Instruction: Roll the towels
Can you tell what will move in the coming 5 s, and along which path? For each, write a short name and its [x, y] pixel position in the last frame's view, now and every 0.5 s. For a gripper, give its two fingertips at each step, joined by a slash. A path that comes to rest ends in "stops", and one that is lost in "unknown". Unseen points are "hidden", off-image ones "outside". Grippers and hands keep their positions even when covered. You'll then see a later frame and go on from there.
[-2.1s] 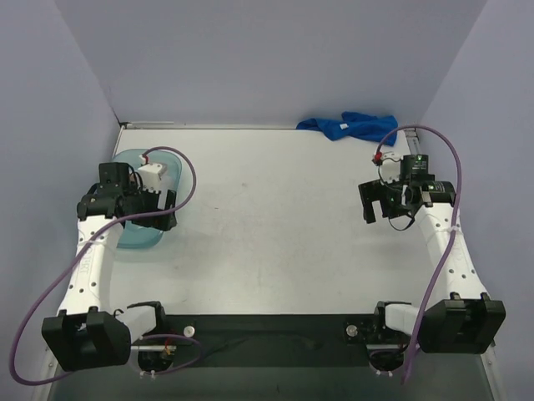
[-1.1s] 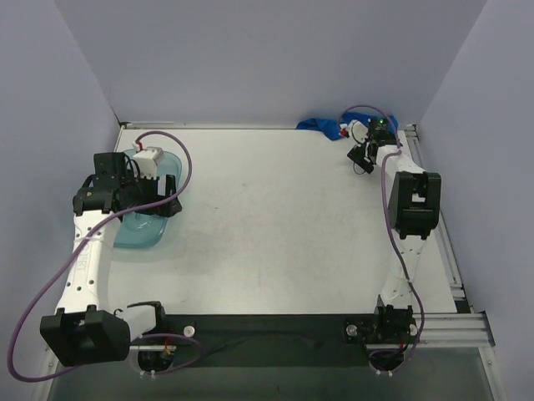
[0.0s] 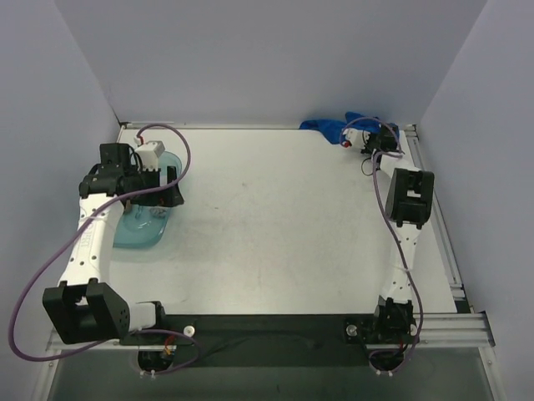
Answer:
blue towel: [353, 128] [331, 154] [309, 216] [309, 218] [311, 219] [313, 220] [317, 220] [318, 220] [318, 220] [319, 211] [321, 203]
robot's left gripper: [158, 198]/[183, 200] [160, 193]/[184, 196] [184, 196]/[204, 205] [249, 202]/[259, 210] [270, 203]/[278, 210] [277, 207]/[282, 212] [278, 207]/[282, 212] [279, 207]/[283, 212] [280, 207]/[283, 210] [280, 201]/[280, 201] [256, 175]/[256, 175]
robot's right gripper: [379, 142]/[380, 140] [351, 166]/[351, 163] [316, 246]/[322, 223] [336, 212]/[347, 208] [337, 197]/[348, 195] [341, 203]/[345, 202] [351, 204]/[352, 204] [351, 205]/[353, 205] [351, 205]/[352, 205] [362, 204]/[363, 204] [392, 188]/[394, 189]

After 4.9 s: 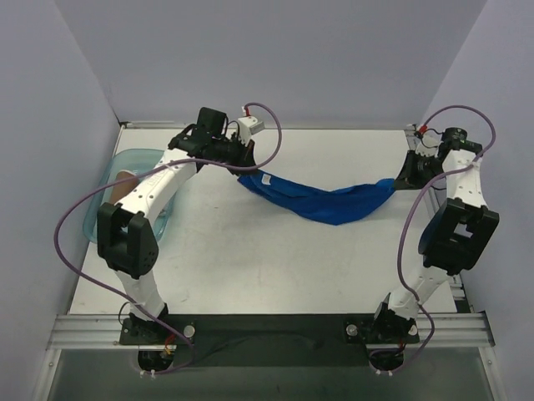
blue towel: [320, 200] [322, 211] [325, 227] [326, 226] [326, 226] [319, 222] [310, 216] [306, 242] [298, 247] [302, 236] [305, 224]
robot's left gripper: [259, 172]/[259, 172] [232, 191]/[232, 191] [232, 198]/[232, 198] [234, 196]/[234, 196] [235, 194]/[235, 194] [224, 181]/[224, 181] [202, 176]/[202, 176] [186, 198]/[186, 198] [208, 206]/[208, 206] [220, 194]/[220, 194] [218, 179]/[226, 182]
robot's right gripper: [392, 188]/[393, 188] [383, 240]/[384, 240] [395, 204]/[403, 204] [379, 200]/[389, 203] [377, 201]/[382, 202] [393, 183]/[395, 183] [419, 186]/[421, 186] [429, 199]/[432, 199] [392, 202]/[393, 203] [386, 191]/[388, 191] [379, 183]/[392, 183]

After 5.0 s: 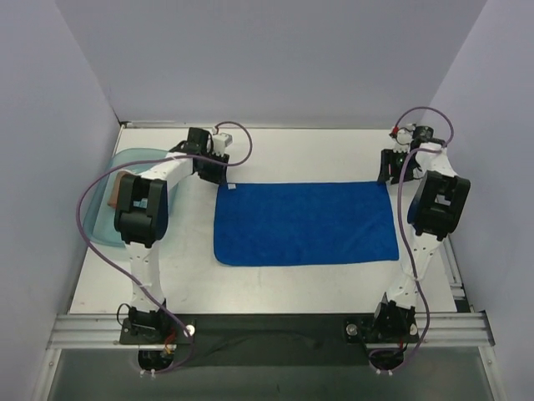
blue towel: [305, 224] [305, 224] [305, 224] [305, 224] [305, 225] [304, 225] [290, 228] [277, 232] stops
robot's left gripper: [219, 180]/[226, 183] [212, 195]/[217, 199] [222, 246]/[224, 249] [217, 257]/[219, 259] [216, 260]/[216, 262] [213, 261]/[213, 262] [196, 267]/[197, 267] [184, 272]/[184, 273] [185, 272]/[186, 273] [195, 227]/[204, 238] [195, 196]/[202, 203]
robot's right gripper: [379, 183]/[391, 183] [393, 205]/[398, 205] [386, 245]/[389, 244] [390, 254]/[392, 254] [394, 255]/[396, 255] [391, 255]/[393, 253] [373, 254]/[375, 252] [361, 257]/[364, 255] [365, 266]/[371, 262] [353, 227]/[367, 219] [358, 188]/[367, 185]

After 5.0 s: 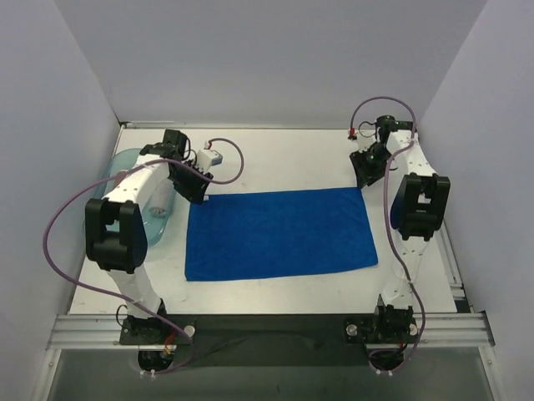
robot's left gripper: [195, 196]/[202, 203] [195, 195]/[203, 202] [195, 194]/[203, 200] [195, 192]/[201, 198] [196, 195]/[198, 197] [198, 191]/[198, 191] [197, 184]/[197, 184] [190, 204]/[190, 204] [194, 237]/[194, 237] [196, 227]/[196, 227] [192, 214]/[192, 214]
robot's right gripper: [358, 188]/[367, 185] [355, 189]/[362, 186] [357, 189]/[358, 189] [357, 189]/[358, 189] [357, 189]/[358, 189] [359, 189]/[360, 188] [362, 181]/[364, 180] [368, 200]/[370, 199] [369, 225]/[370, 225] [367, 216]/[369, 215] [372, 208]/[373, 208]

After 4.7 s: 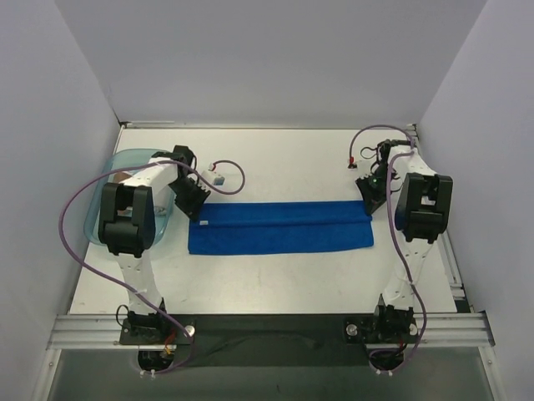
robot's left gripper: [196, 221]/[196, 221] [189, 221]/[189, 221] [191, 241]/[191, 241] [191, 238]/[191, 238] [190, 244]/[190, 244] [192, 255]/[192, 255] [191, 236]/[191, 236] [191, 246]/[191, 246] [190, 240]/[194, 245] [193, 234]/[197, 240] [212, 238]/[215, 242]
robot's right gripper: [368, 214]/[369, 214] [372, 219]/[373, 218] [369, 232]/[370, 231] [370, 223]/[371, 222] [372, 224]/[374, 223] [372, 234]/[373, 233] [375, 223]/[376, 222] [375, 236]/[376, 235] [374, 240]/[379, 236] [371, 224]/[375, 222] [357, 233]/[359, 232]

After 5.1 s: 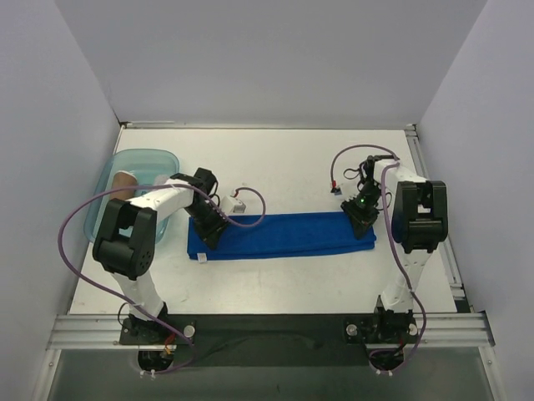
robot's left gripper: [212, 245]/[215, 249] [208, 256]/[211, 261] [209, 246]/[214, 251] [200, 225]/[209, 230] [201, 231]/[210, 236] stops
robot's right gripper: [357, 238]/[359, 237] [361, 248]/[364, 246] [370, 239]/[375, 238] [378, 214]/[386, 216] [365, 213]/[371, 214] [363, 219]/[369, 221] [364, 220]/[371, 223] [367, 220]/[373, 222] [365, 220]/[373, 222] [366, 223]/[368, 224] [370, 217]/[371, 217]

